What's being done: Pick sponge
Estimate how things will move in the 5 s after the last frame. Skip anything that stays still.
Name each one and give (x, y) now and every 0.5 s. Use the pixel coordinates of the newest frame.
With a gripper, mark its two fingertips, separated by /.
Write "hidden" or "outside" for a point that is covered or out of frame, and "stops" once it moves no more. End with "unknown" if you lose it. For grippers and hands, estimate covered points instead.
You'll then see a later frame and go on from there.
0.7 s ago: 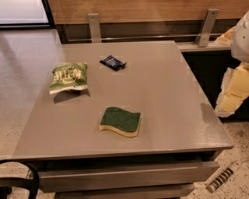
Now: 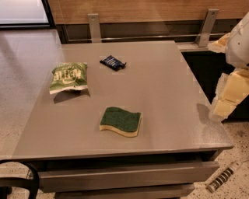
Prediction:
robot gripper: (213, 119)/(209, 47) (193, 124)/(194, 56) (174, 129)/(179, 65) (153, 132)/(166, 71) (141, 135)/(156, 78) (132, 139)/(146, 84) (127, 143)/(137, 90) (123, 144)/(130, 96) (119, 137)/(125, 103) (117, 132)/(121, 107) (116, 133)/(120, 108)

